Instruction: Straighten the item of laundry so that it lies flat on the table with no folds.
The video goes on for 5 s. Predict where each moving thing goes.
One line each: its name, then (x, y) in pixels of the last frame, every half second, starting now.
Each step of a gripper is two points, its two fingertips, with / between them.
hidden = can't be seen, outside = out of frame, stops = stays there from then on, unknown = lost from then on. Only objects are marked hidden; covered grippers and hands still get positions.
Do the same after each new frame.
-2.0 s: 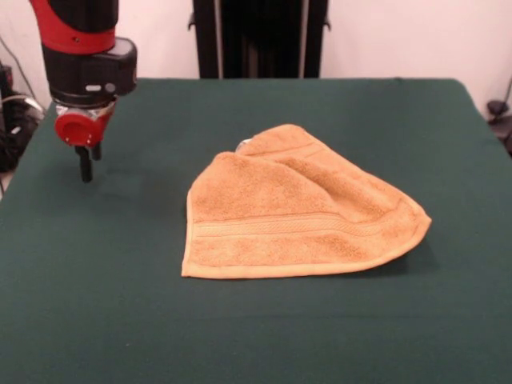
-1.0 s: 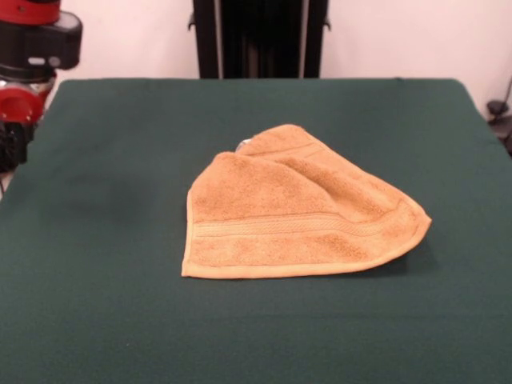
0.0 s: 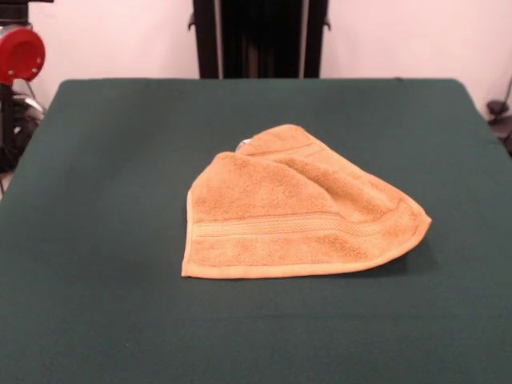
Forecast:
gripper: outside (61, 146)/(29, 135) (139, 156)/(103, 147) (219, 154)/(180, 147) (282, 154)/(242, 149) (309, 159)/(271, 152) (330, 189)/(297, 181) (358, 220)/(328, 210) (380, 226)/(348, 215) (386, 245)/(352, 233) (381, 292)/(348, 279)

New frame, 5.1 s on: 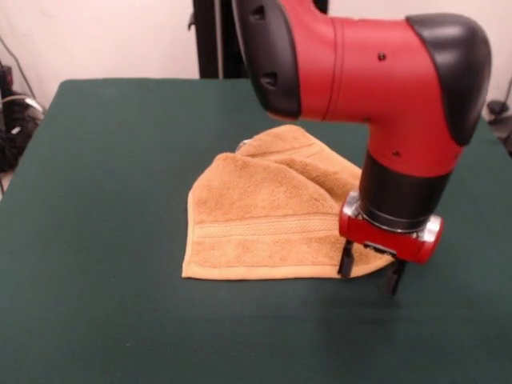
gripper: (383, 293)/(349, 280) (411, 294)/(378, 279) (421, 293)/(389, 276) (429, 259)/(393, 241) (426, 195)/(380, 176) (325, 130)/(285, 111) (258, 127)/(226, 109) (243, 136)/(215, 118) (244, 141)/(218, 123) (242, 172)/(216, 154) (241, 189)/(215, 171)

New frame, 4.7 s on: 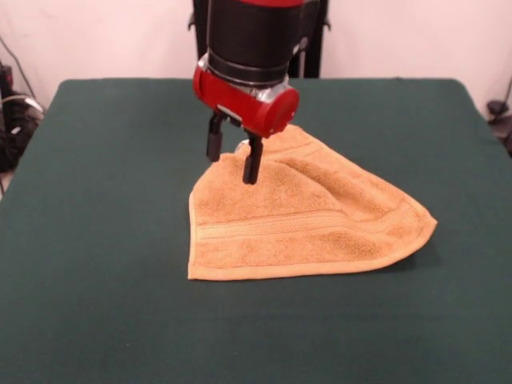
orange towel: (297, 213) (297, 213) (297, 213) (297, 213) (295, 216) (289, 222) (283, 230) (273, 246) (232, 275) (122, 304) (104, 310)
gripper: (242, 177)/(216, 160) (238, 198)/(213, 180) (233, 223)/(208, 205) (221, 249)/(198, 231) (214, 268)/(191, 249) (210, 281)/(187, 262) (201, 295)/(187, 283) (185, 309)/(185, 309) (112, 336)/(112, 336) outside outside

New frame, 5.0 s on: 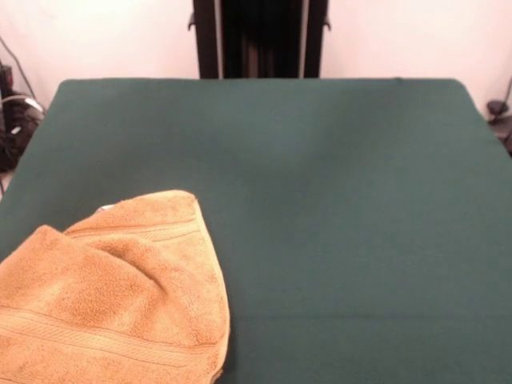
gripper: outside outside outside outside (97, 168)/(41, 158) (179, 135)/(127, 125) (189, 167)/(139, 156) (186, 237)/(141, 226) (224, 249)/(188, 241) (248, 226)/(217, 219) (210, 218)/(181, 210)

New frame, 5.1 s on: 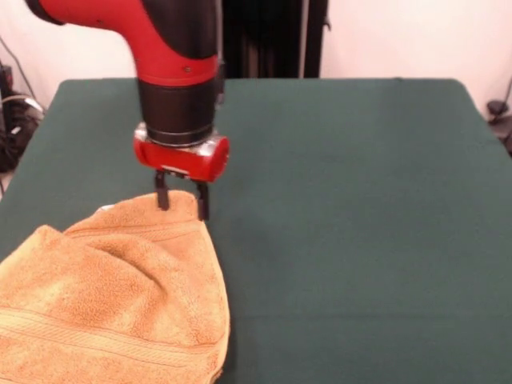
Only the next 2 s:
gripper: (203, 217)/(174, 209) (139, 215)/(113, 205) (154, 221)/(128, 212) (184, 220)/(158, 211) (195, 228)/(169, 219)

